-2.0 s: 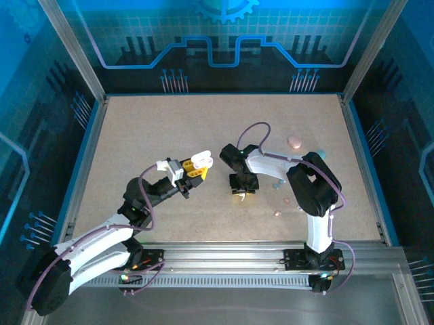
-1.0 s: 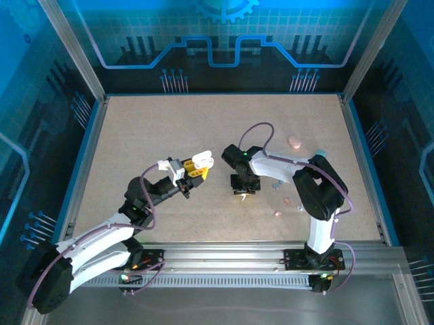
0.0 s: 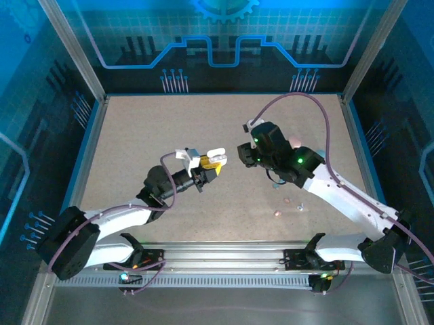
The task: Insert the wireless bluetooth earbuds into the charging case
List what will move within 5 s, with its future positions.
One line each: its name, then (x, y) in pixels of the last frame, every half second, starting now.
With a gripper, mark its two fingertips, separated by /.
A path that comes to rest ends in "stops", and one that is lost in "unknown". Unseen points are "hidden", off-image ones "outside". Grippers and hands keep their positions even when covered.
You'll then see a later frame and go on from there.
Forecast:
robot's right gripper: (242, 149)/(248, 147) (229, 144)/(235, 141) (225, 145)/(231, 142) (223, 150)/(229, 146) (219, 156)/(228, 149) (215, 157)/(231, 147) (271, 141)/(286, 145) (300, 195)/(311, 205) (298, 203)/(306, 209) (297, 205)/(304, 210) (300, 207)/(304, 210)

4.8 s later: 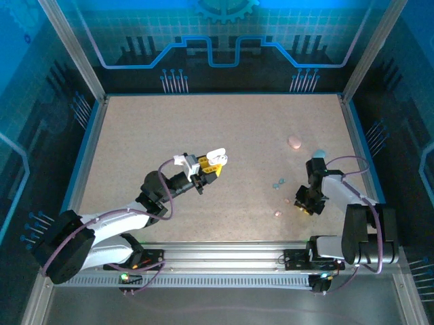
white charging case: (217, 157) (217, 157) (215, 157) (210, 156) (204, 155) (198, 154) (196, 154) stops
white earbud: (222, 158) (222, 158) (220, 157) (216, 156) (210, 155) (204, 154) (201, 154) stops
white earbud: (301, 208) (301, 208) hidden hidden hidden hidden hidden hidden (239, 196) stops
robot's left gripper: (218, 159)/(220, 164) (217, 159)/(220, 164) (217, 159)/(220, 163) (201, 154)/(205, 158) (193, 154)/(197, 159) stops
robot's right gripper: (299, 207)/(304, 210) (300, 207)/(304, 210) (297, 196)/(301, 199) (248, 188)/(252, 187) (235, 198)/(241, 194) (239, 198)/(246, 193) (243, 198)/(250, 193) (246, 192)/(256, 190) (233, 192)/(245, 195) stops

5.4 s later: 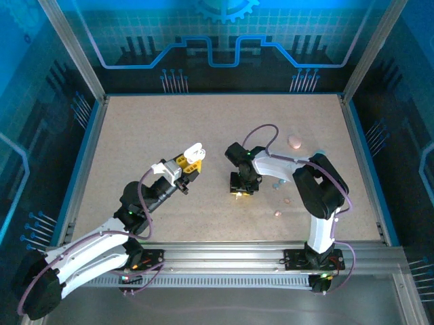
white charging case: (195, 153) (195, 153) (195, 153) (196, 153) (200, 155) (209, 155) (223, 153) (234, 151) stops
robot's left gripper: (195, 155)/(199, 159) (195, 155)/(199, 159) (195, 155)/(199, 159) (195, 155)/(199, 159) (197, 156)/(201, 160) (210, 156)/(213, 159) (233, 156)/(237, 160) (235, 153)/(239, 157) (234, 151)/(238, 155) stops
robot's right gripper: (235, 192)/(243, 193) (236, 193)/(243, 193) (235, 194)/(244, 194) (237, 194)/(243, 194) (237, 191)/(243, 191) (248, 155)/(254, 155) (241, 147)/(247, 145) (235, 147)/(240, 145) (229, 149)/(235, 147) stops

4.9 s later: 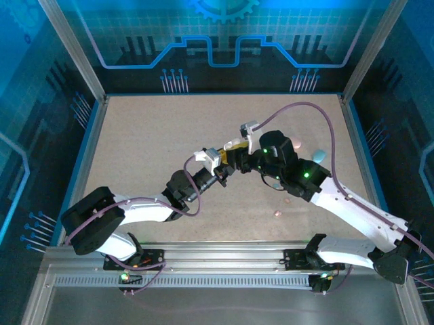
white charging case: (233, 148) (233, 152) (232, 155) (233, 159) (234, 163) (232, 165) (229, 165) (225, 165) (218, 168) (215, 170) (214, 171)
white earbud: hidden hidden (237, 156) (238, 160) (239, 164) (239, 167) hidden hidden hidden hidden hidden
white earbud: hidden hidden (230, 159) (231, 163) (231, 166) (232, 169) hidden hidden hidden hidden hidden
robot's left gripper: (234, 150)/(237, 154) (233, 150)/(237, 154) (231, 157)/(235, 161) (230, 162)/(233, 166) (232, 166)/(235, 171) (234, 167)/(236, 171) (231, 165)/(234, 169) (223, 162)/(226, 164) (218, 169)/(221, 169) (208, 170)/(214, 168) (199, 164)/(208, 162)
robot's right gripper: (228, 151)/(235, 148) (227, 151)/(239, 146) (241, 132)/(253, 130) (246, 128)/(257, 131) (244, 132)/(254, 137) (234, 155)/(244, 157) (239, 163)/(248, 165) (276, 155)/(292, 162) (281, 155)/(297, 164) (281, 157)/(297, 166) (284, 139)/(300, 147)

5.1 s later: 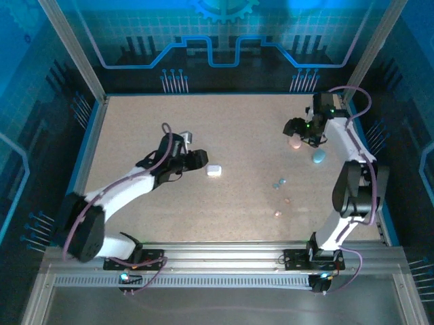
pink charging case: (294, 142) (294, 142) (293, 143) (281, 144) (274, 143) (274, 143) (272, 145) (271, 148) (269, 150) hidden hidden
robot's left gripper: (195, 159)/(206, 157) (181, 154)/(195, 154) (179, 156)/(194, 155) (180, 156)/(194, 156) (180, 156)/(194, 155) (182, 159)/(198, 159) (185, 161)/(200, 161) stops
robot's right gripper: (287, 134)/(303, 141) (287, 120)/(302, 126) (283, 136)/(296, 142) (273, 140)/(286, 147) (264, 136)/(277, 143) (266, 131)/(277, 137) (263, 139)/(274, 144) (260, 148)/(274, 149) (260, 152)/(271, 149) (261, 153)/(270, 149) (261, 155)/(271, 151)

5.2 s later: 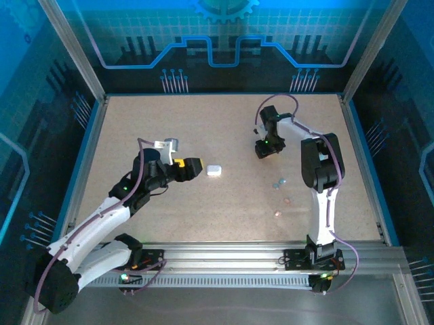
pink charging case: hidden hidden (234, 143) (231, 146) (231, 147) (229, 143) (231, 139) (233, 138) (232, 140) (229, 149) (229, 151)
robot's left gripper: (186, 161)/(201, 161) (187, 157)/(202, 157) (209, 144)/(221, 147) (225, 148)/(235, 150) (230, 145)/(234, 146) (225, 142)/(228, 141) (228, 136)/(230, 135) (229, 137)/(231, 135) (225, 137)/(230, 136) (219, 147)/(226, 161) (225, 150)/(230, 162)
robot's right gripper: (262, 156)/(270, 153) (250, 146)/(257, 142) (232, 150)/(236, 141) (230, 152)/(234, 142) (231, 155)/(235, 143) (242, 151)/(255, 130) (235, 150)/(242, 134) (233, 146)/(238, 134) (234, 146)/(237, 136) (234, 155)/(233, 147) (233, 157)/(232, 149)

